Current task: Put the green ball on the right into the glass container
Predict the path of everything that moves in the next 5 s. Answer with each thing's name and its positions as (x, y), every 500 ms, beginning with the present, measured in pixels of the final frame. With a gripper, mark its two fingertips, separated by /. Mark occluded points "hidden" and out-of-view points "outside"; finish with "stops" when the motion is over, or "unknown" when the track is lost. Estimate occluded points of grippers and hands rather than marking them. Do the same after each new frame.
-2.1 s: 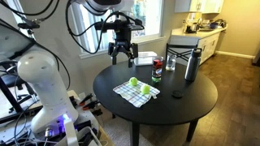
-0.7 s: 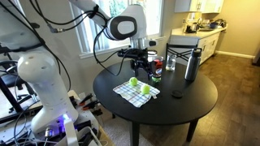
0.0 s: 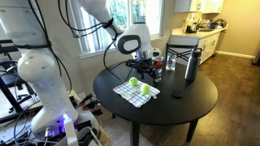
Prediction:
gripper: (154, 83)/(144, 79) (154, 84)/(144, 80) (150, 83)/(141, 78) (150, 86)/(141, 81) (150, 86)/(141, 81) (148, 88)/(139, 82) (148, 88)/(139, 82) (148, 89)/(139, 83) (148, 90)/(139, 84) (150, 93)/(141, 86) (149, 92)/(143, 88)

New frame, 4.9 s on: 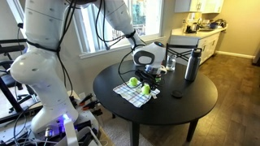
green tennis ball: (146, 90) (149, 80) (149, 71) (151, 63) (153, 57) (155, 55) (157, 54) (158, 56) (158, 57) (158, 63) (157, 70)
gripper: (149, 92)/(143, 88) (152, 85)/(145, 80) (153, 73)/(146, 70) (154, 65)/(147, 62) (156, 58)/(149, 56) (158, 57)/(150, 55) (161, 55)/(153, 53) (162, 57)/(155, 55) (163, 57)/(155, 56) (164, 57)/(154, 55) (164, 57)/(154, 55)

